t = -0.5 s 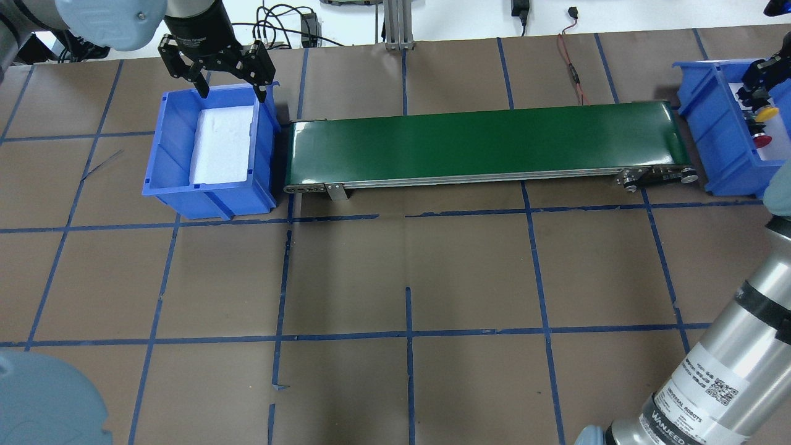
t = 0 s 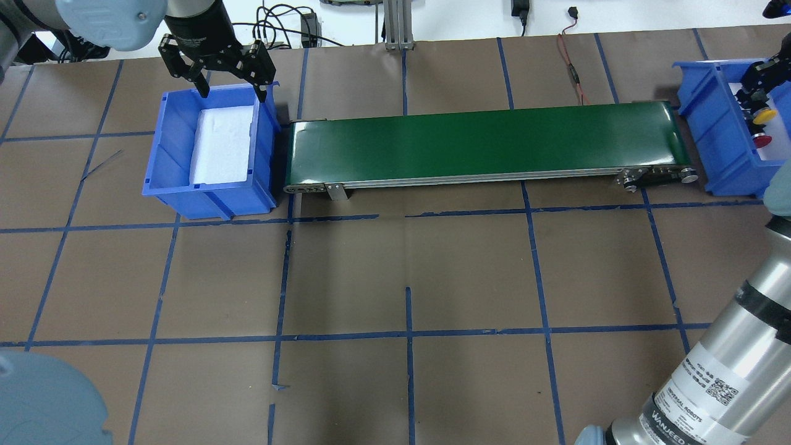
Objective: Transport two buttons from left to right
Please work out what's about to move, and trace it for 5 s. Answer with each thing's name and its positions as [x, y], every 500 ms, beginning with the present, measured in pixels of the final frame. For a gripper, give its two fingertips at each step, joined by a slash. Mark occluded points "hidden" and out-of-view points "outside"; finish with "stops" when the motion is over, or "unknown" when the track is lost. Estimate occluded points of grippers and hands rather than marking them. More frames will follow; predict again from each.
robot's right gripper: [743, 97]/[760, 93] [743, 98]/[759, 94] [742, 99]/[758, 95] [741, 99]/[761, 94] [743, 97]/[764, 92] [757, 77]/[782, 70] [725, 29]/[766, 15] [607, 6]/outside [550, 29]/[596, 16] [552, 83]/[610, 80] [549, 129]/[612, 128]

